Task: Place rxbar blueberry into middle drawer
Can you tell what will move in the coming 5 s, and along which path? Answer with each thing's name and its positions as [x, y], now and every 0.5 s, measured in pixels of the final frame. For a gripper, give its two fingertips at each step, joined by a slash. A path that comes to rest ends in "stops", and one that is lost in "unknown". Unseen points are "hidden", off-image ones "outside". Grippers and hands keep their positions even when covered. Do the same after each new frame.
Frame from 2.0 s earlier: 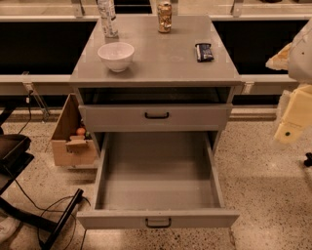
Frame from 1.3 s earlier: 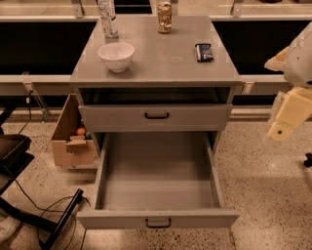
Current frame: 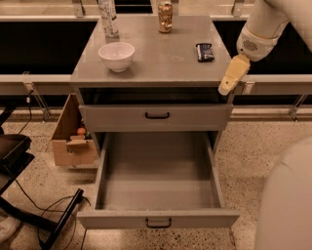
robot gripper with yellow fingers: [222, 92]/[243, 55] [218, 87]/[247, 53] [207, 75]/[259, 52] [206, 62]/[262, 44] [213, 49]/[265, 39] [209, 49]/[262, 39] [201, 48]/[255, 40] [193, 46]/[245, 42] [188, 48]/[239, 45] [184, 52]/[233, 50] [181, 56]/[228, 54]

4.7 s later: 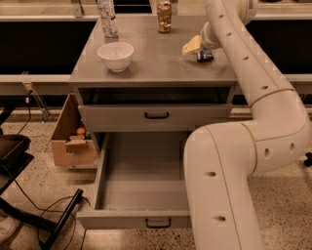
dark blue rxbar blueberry bar: [204, 52] [204, 52] [202, 53] [198, 53] [194, 54] [194, 54] [194, 54] [191, 57] [186, 60] [190, 61] [210, 64]
robot gripper with yellow fingers: [183, 53]/[232, 52] [180, 57]/[227, 55] [180, 58]/[219, 56] [183, 57]/[211, 55] [186, 57]/[202, 54] [186, 57]/[202, 54] [185, 57]/[201, 54] [183, 59]/[199, 56] [177, 62]/[194, 57] [182, 64]/[199, 58] [203, 66]/[218, 60]

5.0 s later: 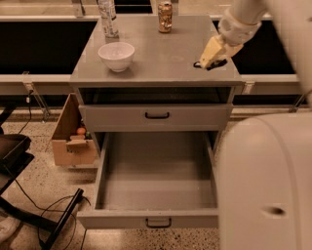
dark blue rxbar blueberry bar: [210, 64] [226, 73] [234, 86] [236, 101] [228, 115] [211, 134] [188, 162] [177, 172] [174, 176] [174, 178] [176, 182]
robot gripper with yellow fingers: [203, 66]/[218, 60] [220, 76]/[233, 69] [229, 90]/[240, 82] [231, 104]/[242, 97] [224, 118]/[233, 111] [208, 137]/[217, 130] [186, 164]/[195, 159] [175, 174]/[184, 171] [172, 177]/[181, 175] [172, 179]/[181, 177] [172, 180]/[185, 180]

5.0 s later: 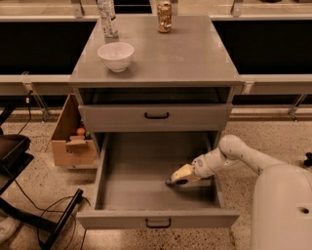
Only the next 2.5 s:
dark blue rxbar blueberry bar: [176, 182] [177, 187] [178, 192] stops
robot gripper with yellow fingers: [172, 180]/[185, 180] [169, 176]/[188, 181] [167, 173]/[191, 181] [178, 169]/[202, 173] [190, 165]/[213, 166] [212, 163]/[234, 161]

